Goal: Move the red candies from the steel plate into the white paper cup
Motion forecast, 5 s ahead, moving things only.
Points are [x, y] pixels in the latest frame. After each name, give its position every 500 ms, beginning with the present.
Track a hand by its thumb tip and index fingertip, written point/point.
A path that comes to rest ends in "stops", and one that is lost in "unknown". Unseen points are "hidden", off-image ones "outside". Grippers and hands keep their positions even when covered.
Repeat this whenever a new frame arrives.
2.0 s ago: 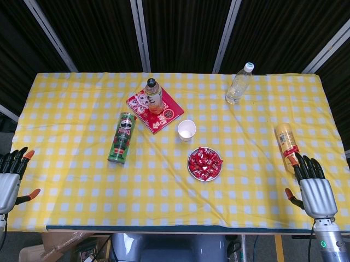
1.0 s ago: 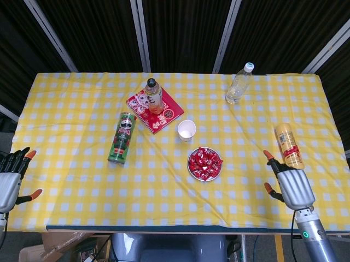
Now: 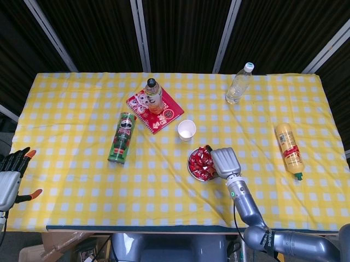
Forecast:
red wrapped candy: [203, 160] [203, 160] [201, 162] [197, 162] [195, 154] [195, 141] [190, 125] [189, 125] [186, 128] [184, 133] [184, 133]
red wrapped candy: [195, 159] [195, 159] [193, 159] [184, 159] [183, 157] stops
right robot hand: [210, 170]/[206, 147] [210, 175]/[204, 149] [206, 174]/[203, 153] [201, 170]/[201, 159] [200, 163]/[197, 151] [198, 150]/[197, 138] [193, 133]/[192, 122] [192, 132]/[192, 122] [190, 134]/[189, 122] [190, 132]/[187, 120] [187, 142]/[183, 127]

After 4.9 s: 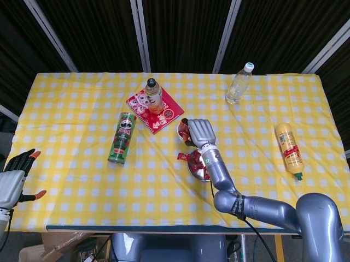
red wrapped candy: hidden hidden [209, 164] [209, 164] [208, 166] [202, 161] [198, 144] [192, 130] [186, 130] stops
red wrapped candy: [207, 174] [207, 174] [207, 174] [207, 174] [201, 175] [200, 175] [200, 175] [200, 175] [200, 175] [200, 175] hidden
right robot hand: [185, 136]/[181, 125] [196, 163]/[189, 135] [209, 174]/[208, 150] [211, 177]/[211, 156] [207, 174]/[208, 160] [202, 167]/[202, 155] [198, 149]/[198, 136] [192, 135]/[192, 124] [189, 136]/[186, 120] [182, 146]/[179, 124] [189, 170]/[184, 150]

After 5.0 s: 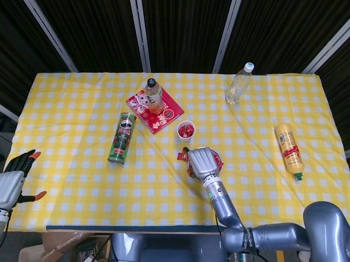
red wrapped candy: [183, 157] [183, 157] [183, 157] [183, 157] [184, 160] [179, 162] [182, 140] [186, 130] stops
right robot hand: [189, 170]/[184, 150] [189, 168]/[184, 146] [186, 166]/[183, 146] [181, 166]/[178, 147] [183, 164]/[182, 152] [179, 166]/[177, 157] [182, 145]/[181, 134] [185, 133]/[185, 120] [184, 137]/[181, 116] [186, 152]/[184, 129] [205, 172]/[202, 146]

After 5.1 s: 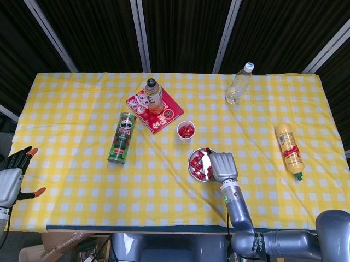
red wrapped candy: [212, 171] [212, 171] [211, 170] [211, 171] [212, 170] [213, 170] [212, 170] [208, 167] [197, 153] [187, 135] [184, 131]
red wrapped candy: [199, 175] [199, 175] [199, 174] [198, 174] [199, 174] [203, 178] [206, 180] stops
right robot hand: [210, 176]/[206, 150] [213, 182]/[210, 156] [212, 177]/[211, 157] [210, 178]/[209, 157] [211, 178]/[211, 158] [213, 176]/[213, 161] [212, 175]/[212, 163] [208, 173]/[208, 160] [198, 159]/[197, 146] [188, 141]/[186, 129] [185, 138]/[182, 119]

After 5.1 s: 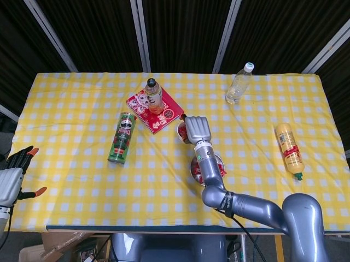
red wrapped candy: hidden hidden hidden [212, 163] [213, 164] [213, 167] [211, 165] [203, 154] [195, 137] [187, 129] [180, 128]
right robot hand: [184, 138]/[181, 117] [182, 141]/[179, 121] [205, 167]/[202, 147] [212, 176]/[211, 157] [217, 176]/[216, 160] [218, 175]/[217, 162] [215, 171]/[214, 161] [209, 159]/[208, 149] [200, 142]/[199, 132] [192, 135]/[190, 124] [183, 134]/[180, 121]

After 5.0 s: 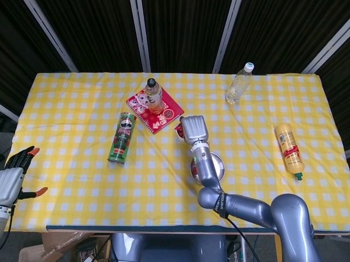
red wrapped candy: hidden hidden [206, 180] [206, 180] [206, 180] [206, 180] [206, 178] [206, 174] [204, 167] [200, 153] [195, 141]
right robot hand: [183, 134]/[180, 121] [184, 137]/[180, 119] [192, 151]/[186, 130] [199, 173]/[194, 150] [203, 179]/[199, 157] [207, 182]/[203, 160] [208, 182]/[205, 162] [209, 180]/[207, 165] [208, 172]/[206, 160] [204, 158]/[202, 147] [199, 145]/[197, 135]

